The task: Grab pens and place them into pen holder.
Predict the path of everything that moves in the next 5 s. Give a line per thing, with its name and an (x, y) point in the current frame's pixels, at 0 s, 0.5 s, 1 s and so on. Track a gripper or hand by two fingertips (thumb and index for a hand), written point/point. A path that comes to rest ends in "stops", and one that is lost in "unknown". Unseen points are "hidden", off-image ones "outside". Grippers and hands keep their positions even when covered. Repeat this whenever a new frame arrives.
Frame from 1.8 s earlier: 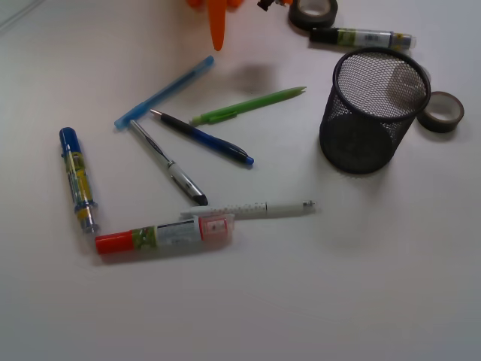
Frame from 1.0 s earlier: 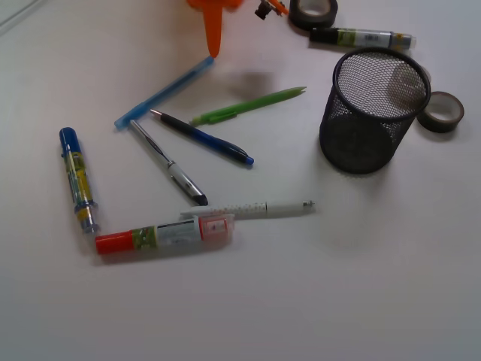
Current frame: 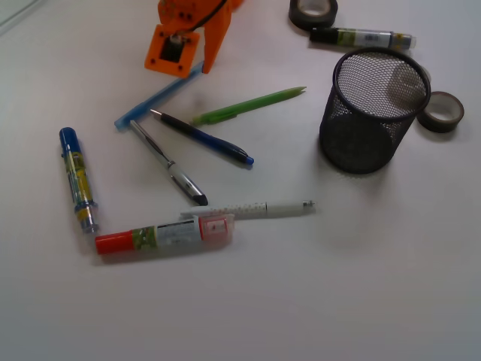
light blue pen: (164, 92) (164, 92) (172, 99) (179, 44) (288, 10) (389, 24) (392, 73) (363, 130) (361, 134) stops
dark blue and black pen: (203, 138) (203, 138) (217, 144) stops
silver pen: (169, 163) (169, 163) (221, 177) (241, 182) (249, 184) stops
white dotted pen: (247, 209) (247, 209) (256, 221) stops
red marker: (165, 235) (165, 235) (165, 249) (154, 275) (149, 286) stops
orange gripper: (174, 62)/(205, 73) (165, 74)/(191, 85) (172, 93)/(182, 99) (173, 41)/(187, 47) outside (402, 50)/(414, 40) (343, 51)/(368, 46) (245, 53)/(292, 56) (181, 104)/(219, 92) (174, 144)/(205, 120) (194, 147)/(213, 123)

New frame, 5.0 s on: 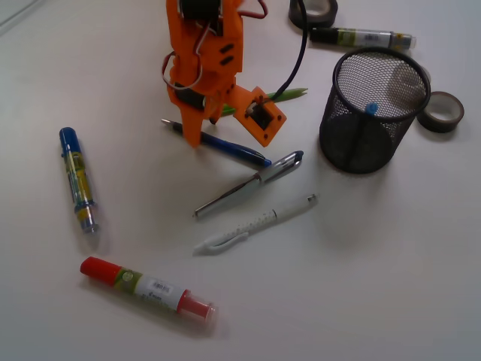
dark blue and black pen: (217, 143) (223, 131) (302, 59) (372, 5) (401, 22) (352, 105) (370, 102) stops
orange gripper: (194, 147)/(213, 123) (203, 129)/(210, 121) (291, 58)/(298, 54) (367, 9)/(375, 5) (394, 46)/(407, 35) (361, 63)/(410, 47) (253, 55)/(289, 55) (237, 75)/(260, 65) (221, 96)/(230, 75) (220, 108)/(225, 82) (224, 119)/(226, 88)

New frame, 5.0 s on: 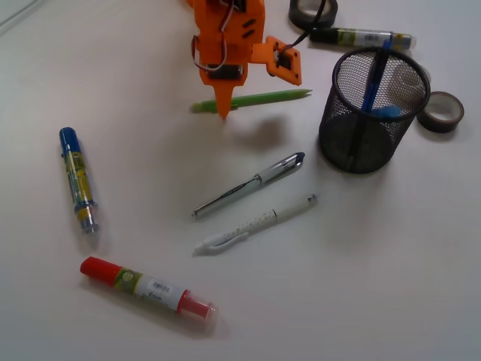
dark blue and black pen: (370, 102) (370, 102) (370, 102) (370, 102) (370, 102) (368, 102) (363, 101) stops
green pen: (252, 100) (252, 90) (247, 82) (314, 42) (382, 3) (403, 14) (387, 62) (375, 95) (370, 102) stops
silver pen: (250, 185) (250, 185) (250, 185) (250, 185) (250, 185) (250, 185) (250, 185) (250, 185) (250, 185) (235, 170) (212, 138)
white dotted pen: (256, 224) (256, 224) (256, 224) (256, 224) (256, 224) (256, 224) (256, 224) (256, 224) (256, 224) (256, 219) (251, 190)
orange gripper: (224, 119)/(226, 88) (225, 99)/(226, 88) (210, 80)/(218, 71) (292, 45)/(303, 37) (375, 10)/(389, 3) (390, 49)/(405, 38) (380, 61)/(406, 44) (361, 59)/(391, 48) (293, 76)/(312, 74) (240, 105)/(251, 97) (228, 102)/(241, 93)
human hand: outside outside outside outside outside outside outside outside (238, 164)/(247, 207) (225, 162)/(246, 212) (205, 146)/(239, 197)

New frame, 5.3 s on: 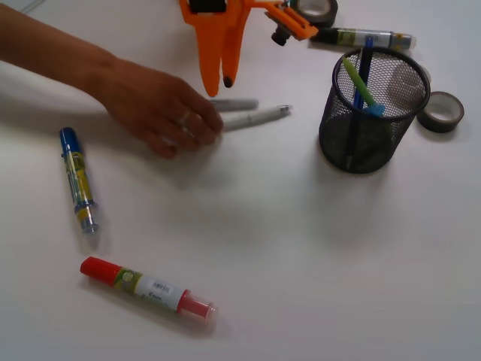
silver pen: (198, 106) (195, 97) (196, 94) hidden hidden hidden (395, 4) (391, 31) (354, 93) stops
orange gripper: (212, 96)/(228, 86) (188, 94)/(205, 80) (180, 97)/(195, 79) outside outside outside outside (387, 39)/(407, 24) (373, 40)/(408, 20) (338, 34)/(361, 24) (227, 83)/(242, 68)

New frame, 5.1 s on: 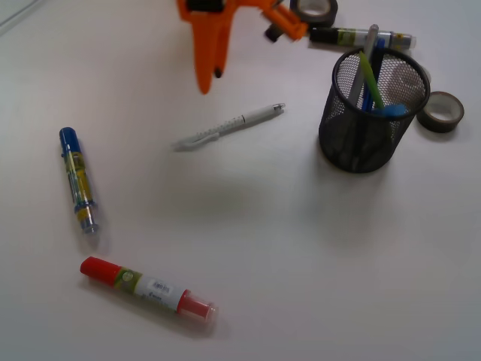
green pen: (377, 99) (377, 99) (377, 99) (377, 99) (377, 99) (377, 99) (377, 99) (376, 99) (372, 102) (368, 105) (368, 105)
white dotted pen: (228, 126) (228, 126) (227, 123) (219, 106) (211, 90) (249, 30) (341, 4) (393, 46) (373, 118) stops
orange gripper: (204, 93)/(218, 77) (213, 115)/(220, 93) (218, 130)/(220, 105) (208, 113)/(213, 94) (199, 96)/(206, 84) (201, 53)/(211, 41) outside (397, 25)/(417, 12) (383, 40)/(418, 23) (319, 9)/(366, 10) (221, 23)/(252, 27)

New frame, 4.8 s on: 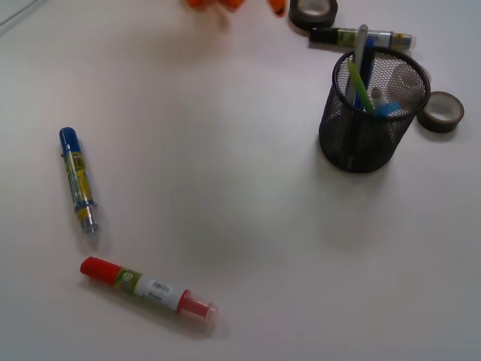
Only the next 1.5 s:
orange gripper: (229, 8)/(280, 15) (209, 45)/(210, 44) (203, 63)/(204, 63) (201, 62)/(202, 62)

